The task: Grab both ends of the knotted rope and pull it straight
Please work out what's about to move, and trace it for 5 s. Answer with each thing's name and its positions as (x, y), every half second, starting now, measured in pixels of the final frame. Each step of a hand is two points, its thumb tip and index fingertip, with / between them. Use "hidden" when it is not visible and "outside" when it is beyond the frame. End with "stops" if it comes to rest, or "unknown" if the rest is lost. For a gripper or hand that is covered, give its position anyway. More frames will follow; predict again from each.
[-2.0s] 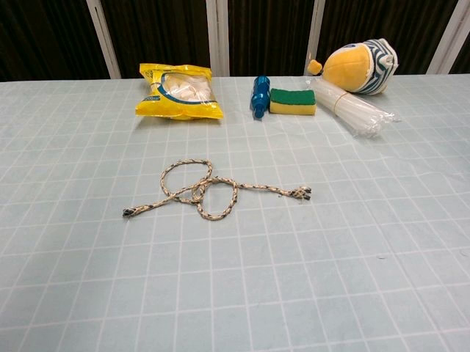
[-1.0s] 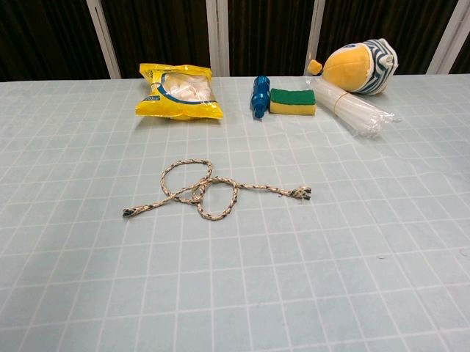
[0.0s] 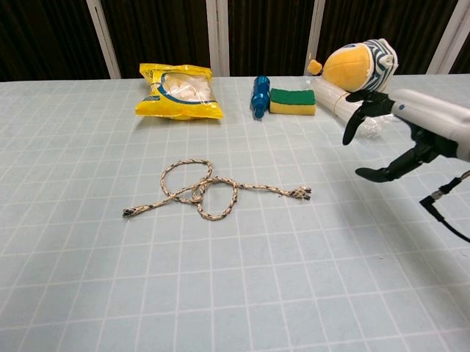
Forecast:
beige braided rope: (211, 190) (211, 190) (211, 190) (211, 190) (211, 190) (211, 191) (217, 191) (222, 191) (226, 191) (230, 190) (232, 190)
left robot hand: outside outside outside outside outside outside outside (0, 142)/(7, 117) (73, 174)/(81, 152) (126, 198)/(132, 181) (151, 212)/(155, 197)
right robot hand: (357, 172)/(345, 143) (311, 190)/(306, 169) (289, 196)/(288, 180) (283, 198)/(284, 185) (289, 197)/(290, 191) (294, 197)/(296, 193) (311, 191)/(314, 187) (317, 191)/(320, 186) (322, 186)/(325, 182) (325, 182)/(328, 178) (328, 180)/(331, 175)

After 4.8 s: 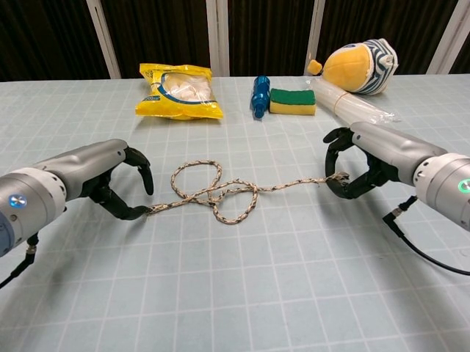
beige braided rope: (231, 190) (233, 189) (234, 188) (236, 185) (242, 174) (244, 169) (241, 171) (239, 166) (239, 167) (237, 186) (236, 202)
left robot hand: (148, 209)/(151, 193) (157, 216)/(161, 202) (157, 211)/(159, 202) (149, 200)/(150, 195) (102, 165)/(103, 160) (37, 140)/(37, 135) outside outside outside outside outside
right robot hand: (328, 181)/(330, 177) (330, 177)/(333, 173) (333, 176)/(336, 171) (346, 168)/(348, 164) (386, 142)/(389, 137) outside outside outside outside outside outside

